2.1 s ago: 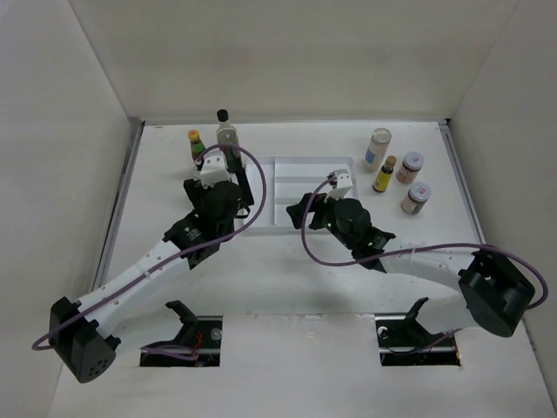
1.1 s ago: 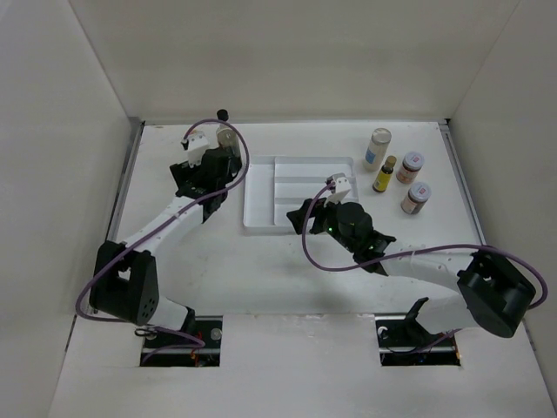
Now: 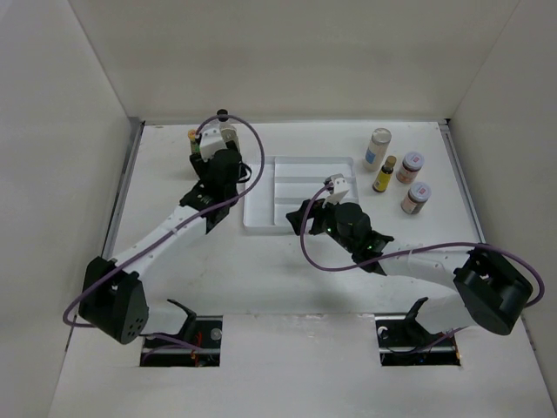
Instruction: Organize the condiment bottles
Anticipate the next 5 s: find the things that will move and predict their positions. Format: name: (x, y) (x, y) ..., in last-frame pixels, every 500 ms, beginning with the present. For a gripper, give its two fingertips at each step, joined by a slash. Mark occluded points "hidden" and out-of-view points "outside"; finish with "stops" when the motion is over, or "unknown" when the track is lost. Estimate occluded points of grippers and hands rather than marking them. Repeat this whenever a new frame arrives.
tall black-capped glass bottle: (229, 143) (229, 143) (229, 143) (229, 143) (229, 143) (229, 143) (231, 142) (240, 145) (254, 170) (260, 198) (260, 198)
robot's left gripper: (212, 166)/(232, 159) (252, 146)/(271, 143) (250, 149)/(273, 147) (237, 118)/(264, 112) (211, 124)/(234, 118) (216, 118)/(232, 114) (220, 120)/(229, 118) (226, 107)/(236, 105) (250, 147)/(261, 146) (248, 168)/(261, 167) (236, 167)/(263, 165)
robot's right gripper: (287, 214)/(307, 208) (291, 212)/(312, 206) (293, 210)/(314, 204) (293, 210)/(315, 204) (293, 211)/(315, 205) (293, 212)/(315, 206) (293, 212)/(315, 206) (293, 211)/(315, 204) (303, 204)/(326, 200) stops

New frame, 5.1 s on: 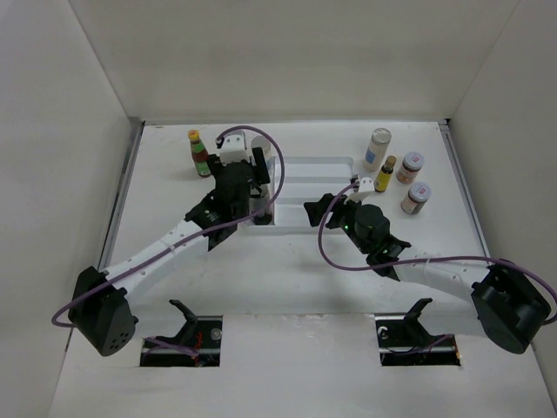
red sauce bottle with green label: (200, 154) hidden (200, 154) (200, 154) (203, 150) (232, 119) (289, 124) (294, 136) (293, 145) (292, 153) (292, 153)
robot's left gripper: (231, 163)/(259, 159) (196, 134)/(221, 124) (186, 135)/(205, 127) (189, 139)/(199, 134) (189, 139)/(198, 135) (215, 83)/(226, 79) (281, 91)/(293, 90) (288, 108)/(299, 108) (288, 123)/(298, 123) (287, 135)/(297, 135) (279, 131)/(305, 130)
robot's right gripper: (305, 203)/(329, 199) (306, 202)/(329, 199) (306, 202)/(330, 199) (306, 201)/(330, 198) (307, 201)/(331, 198) (312, 199)/(336, 197) (325, 194)/(348, 195) stops

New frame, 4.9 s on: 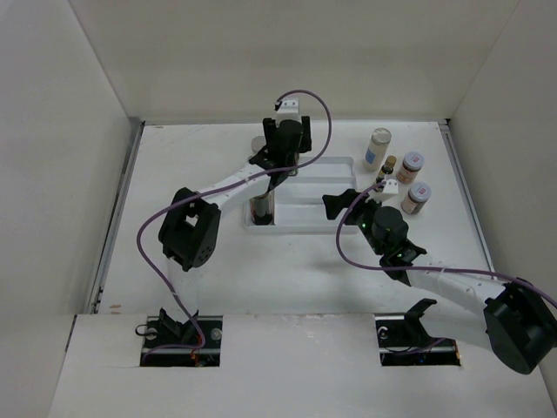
white shaker with blue label B: (377, 149) (377, 149) (377, 149) (377, 149) (377, 149) (377, 149) (379, 134) (350, 128) (341, 152) stops
robot's left gripper: (280, 134)/(303, 134) (270, 101)/(303, 98) (197, 175)/(215, 165) (199, 224)/(207, 220) (203, 230)/(218, 222) (200, 227)/(216, 218) (204, 227)/(222, 219) (210, 228)/(228, 221) (201, 222)/(220, 213) (188, 230)/(214, 214) (192, 232)/(218, 217)
robot's right gripper: (324, 195)/(348, 196) (332, 195)/(341, 196) (354, 176)/(359, 177) (377, 135)/(404, 146) (372, 127)/(399, 133) (373, 140)/(393, 144) (377, 124)/(395, 128) (343, 120)/(362, 122) (338, 145)/(356, 146) (333, 148)/(361, 148) (382, 132)/(399, 137)

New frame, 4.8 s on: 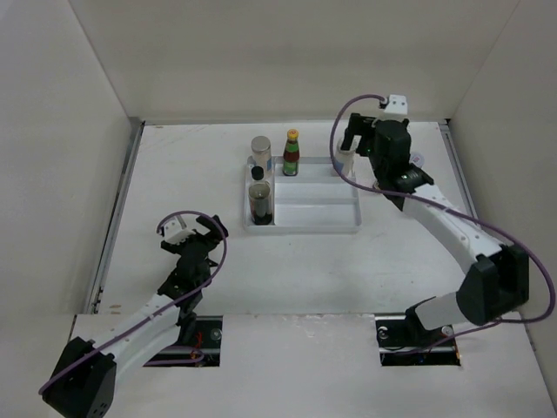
small yellow-label bottle: (384, 174) (384, 174) (384, 174) (385, 176) (332, 177) (293, 178) stops
short white-lidded jar A: hidden (416, 198) (416, 198) (416, 198) (416, 198) (416, 198) (416, 198) (416, 198) (416, 198) (413, 197) (397, 198)
robot's right gripper: (348, 130)/(379, 133) (379, 152)/(406, 159) (380, 159)/(398, 164) (385, 159)/(395, 162) (333, 155)/(343, 155) (290, 165)/(300, 163) (281, 167)/(303, 164) (376, 161)/(404, 172) (412, 185)/(437, 202) (409, 190)/(427, 203) (396, 189)/(415, 198)

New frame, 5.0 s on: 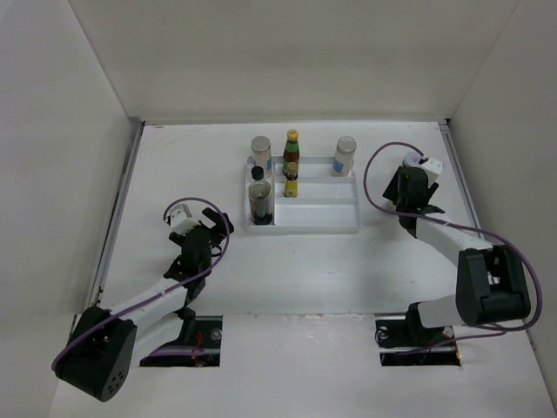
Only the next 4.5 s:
short white-lidded jar A: (396, 199) hidden (292, 208) stops
short white-lidded jar B: (410, 167) (410, 167) (410, 167) (410, 167) (410, 167) (410, 167) (401, 181) (364, 183) (343, 210) (343, 210)
robot's right gripper: (394, 188)/(413, 197) (319, 186)/(340, 186) (285, 204)/(304, 200) (283, 200)/(310, 197) (393, 163)/(419, 177) (401, 159)/(425, 171) (400, 168)/(418, 177) (353, 175)/(373, 179) (335, 208)/(355, 209) (346, 179)/(373, 185)

